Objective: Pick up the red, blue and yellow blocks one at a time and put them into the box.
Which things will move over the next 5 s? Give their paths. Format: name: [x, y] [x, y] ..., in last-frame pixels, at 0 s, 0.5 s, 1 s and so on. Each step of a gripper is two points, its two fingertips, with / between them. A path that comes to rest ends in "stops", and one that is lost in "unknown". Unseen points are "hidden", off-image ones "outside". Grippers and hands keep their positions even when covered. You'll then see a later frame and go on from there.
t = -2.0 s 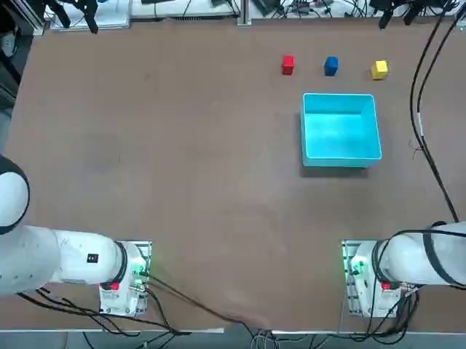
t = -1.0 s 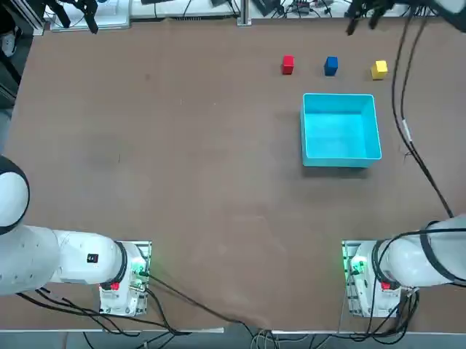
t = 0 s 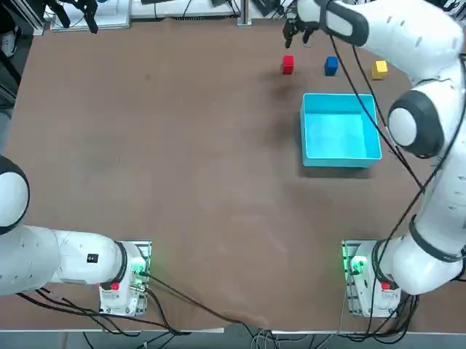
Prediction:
red block: [288, 65] [288, 65] [288, 65] [288, 65] [288, 65] [288, 64] [290, 60] [303, 56] [323, 81] [328, 112] [325, 129]
right gripper: [287, 47]/[304, 43] [279, 53]/[296, 49] [279, 58]/[296, 56] [280, 62]/[297, 59] [280, 65]/[295, 63] [281, 67]/[294, 66] [283, 64]/[296, 62] [295, 61]/[310, 59] [315, 86]/[330, 84] [320, 116]/[336, 114] [317, 132]/[332, 132]

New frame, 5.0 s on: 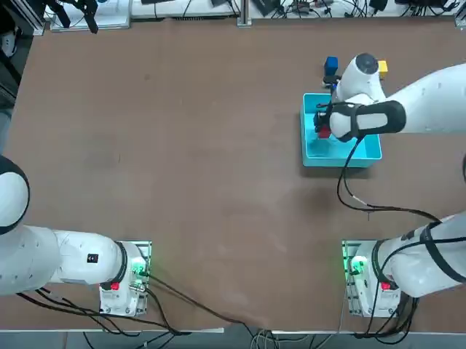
red block: [325, 129] [320, 134] stops
right gripper: [317, 132]/[332, 132] [313, 137]/[327, 136] [311, 131]/[330, 131] [317, 112]/[336, 112] [323, 93]/[341, 92] [317, 69]/[336, 68] [322, 57]/[340, 57] [324, 59]/[342, 60] stops

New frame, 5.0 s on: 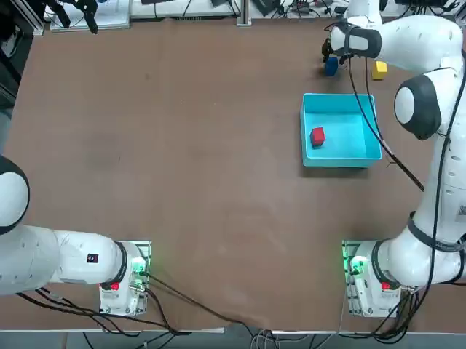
blue block: [331, 66] [331, 65] [333, 60] [337, 60] [342, 91] [343, 116] [342, 135] [341, 144] stops
right gripper: [324, 63]/[341, 64] [323, 66]/[339, 68] [325, 62]/[339, 63] [329, 63]/[345, 63] [334, 94]/[349, 94] [335, 119]/[351, 118] [334, 137]/[350, 137] [334, 145]/[350, 145] [333, 138]/[352, 139] [339, 109]/[357, 109] [347, 72]/[365, 73]

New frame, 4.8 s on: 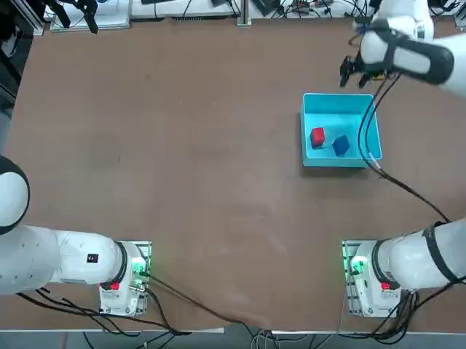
yellow block: [379, 70] [379, 70] [379, 70] [379, 70] [379, 70] [379, 70] [380, 70] [380, 68] [381, 49] [367, 63] [349, 90]
right gripper: [342, 87]/[360, 87] [352, 57]/[370, 59] [361, 58]/[379, 59] [369, 59]/[387, 59] [372, 60]/[390, 60] [373, 64]/[390, 63] [374, 68]/[390, 67] [373, 66]/[388, 65] [373, 47]/[389, 45] [359, 62]/[375, 59] [341, 88]/[357, 86]

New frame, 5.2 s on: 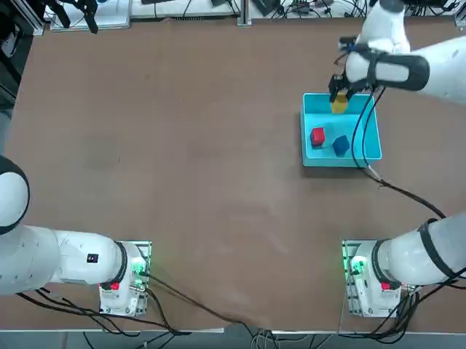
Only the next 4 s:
yellow block: [339, 103] [337, 116] [337, 119] [336, 120] stops
right gripper: [331, 102]/[347, 100] [330, 115]/[345, 113] [330, 117]/[345, 116] [328, 118]/[344, 117] [330, 111]/[348, 111] [342, 87]/[362, 87] [363, 44]/[387, 42] [377, 27]/[401, 23] [382, 17]/[406, 14]

